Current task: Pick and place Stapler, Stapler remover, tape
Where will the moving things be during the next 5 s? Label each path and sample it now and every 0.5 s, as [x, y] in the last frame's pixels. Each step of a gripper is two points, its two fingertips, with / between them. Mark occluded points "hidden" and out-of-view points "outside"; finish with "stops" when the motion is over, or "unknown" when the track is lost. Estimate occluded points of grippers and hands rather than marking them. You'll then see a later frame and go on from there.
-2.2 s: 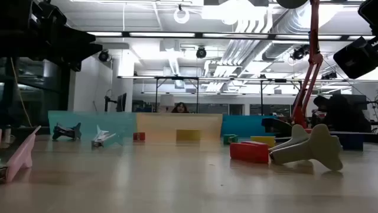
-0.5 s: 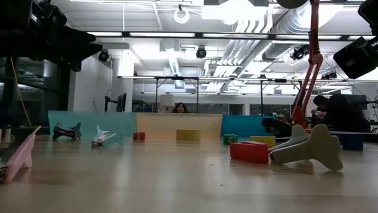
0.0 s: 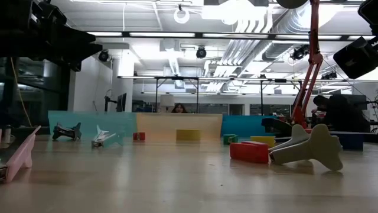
robot's right gripper: outside/[373, 48] outside/[333, 57] [356, 44]/[321, 61] [348, 44]/[318, 61] [309, 61]/[299, 61] [303, 28]/[295, 39] [303, 5]/[295, 21] [279, 42]/[285, 50] [269, 57]/[274, 61] [272, 94]/[269, 94] [282, 120]/[273, 118]

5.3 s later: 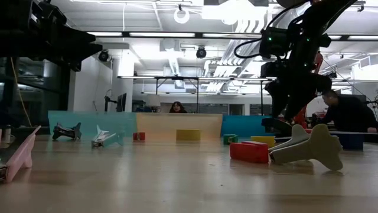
black stapler: [279, 127] [279, 127] [281, 127] [282, 127] [258, 112] [228, 103] [193, 99] [188, 113] [197, 123] [199, 125] [200, 127]
robot's right gripper: [286, 121]/[274, 119] [287, 134]/[270, 130] [295, 149]/[276, 145] [292, 147]/[284, 146] [252, 116]/[250, 115] [218, 89]/[219, 89] [186, 96]/[187, 96] [183, 115]/[185, 116] [192, 126]/[193, 126] [195, 126]/[196, 126] [197, 115]/[199, 115]

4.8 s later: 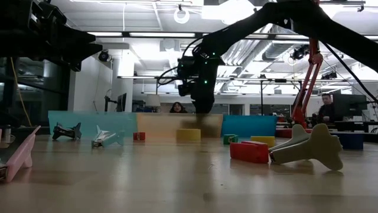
green tape roll: [230, 140] [230, 140] [230, 140] [230, 140] [230, 140] [230, 140] [230, 140] [230, 140] [231, 140] [221, 129] [204, 112]
robot's right gripper: [198, 125]/[199, 124] [205, 98]/[206, 100] [220, 92]/[217, 97] [214, 86]/[208, 94] [244, 126]/[232, 129] [257, 147]/[236, 144] [250, 148]/[227, 143] [241, 147]/[219, 142] [237, 146]/[226, 143] [224, 141]/[220, 140] [204, 116]/[202, 114]

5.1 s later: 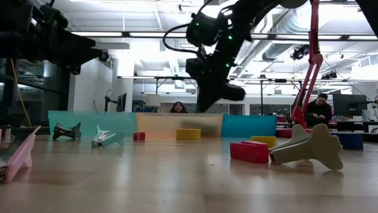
robot's right gripper: [201, 110]/[200, 108] [199, 104]/[199, 103] [201, 106]/[201, 106] [201, 113]/[202, 112] [203, 114]/[204, 113] [203, 114]/[205, 113] [212, 100]/[213, 100] [233, 89]/[232, 94] [248, 83]/[244, 87] [278, 105]/[271, 103] [285, 143]/[277, 136]

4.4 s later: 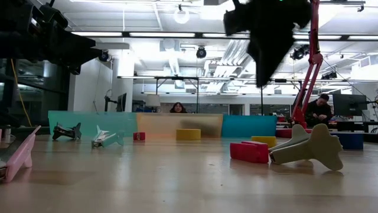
yellow tape roll: [263, 141] [263, 141] [263, 141] [263, 142] [260, 140] [234, 122] [199, 89] hidden hidden hidden hidden
robot's right gripper: [267, 90]/[262, 90] [286, 139]/[278, 134] [278, 154]/[271, 148] [264, 151]/[259, 147] [264, 150]/[262, 148] [222, 120]/[222, 120] [197, 92]/[198, 92] [200, 111]/[201, 111] [200, 112]/[201, 112] [202, 113]/[205, 115] [224, 94]/[226, 97]

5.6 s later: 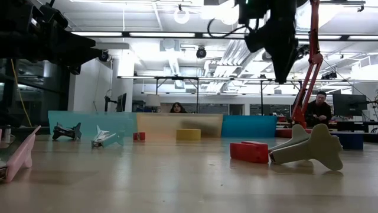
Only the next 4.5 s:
dark blue stapler: [346, 141] [346, 141] [346, 141] [346, 141] [339, 138] [306, 124] [260, 99] [243, 105] [232, 113] [231, 122]
robot's right gripper: [280, 80]/[282, 83] [293, 70]/[296, 73] [331, 110]/[335, 108] [335, 131]/[340, 129] [329, 146]/[334, 145] [324, 143]/[324, 143] [255, 100]/[255, 100] [230, 93]/[231, 94] [224, 111]/[225, 111] [225, 121]/[226, 121]

